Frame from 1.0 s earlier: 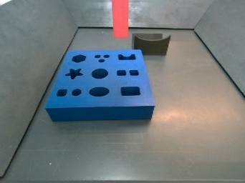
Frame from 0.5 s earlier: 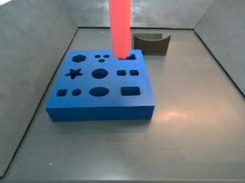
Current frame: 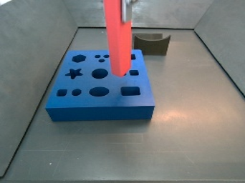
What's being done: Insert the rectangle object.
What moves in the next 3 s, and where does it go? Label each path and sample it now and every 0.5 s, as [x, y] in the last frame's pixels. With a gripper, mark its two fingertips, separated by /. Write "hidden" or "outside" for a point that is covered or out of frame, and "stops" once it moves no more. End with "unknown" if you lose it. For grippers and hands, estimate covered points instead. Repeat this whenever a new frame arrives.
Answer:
red rectangular peg: [119, 37] [121, 52] [131, 57] [131, 60] [129, 67] [127, 73] [126, 77]
gripper: [127, 19]/[109, 15] [127, 41]/[114, 35] [136, 48]/[127, 40] [128, 50]/[126, 41] [127, 53]/[127, 43] [126, 64]/[125, 54] [124, 74]/[125, 63]

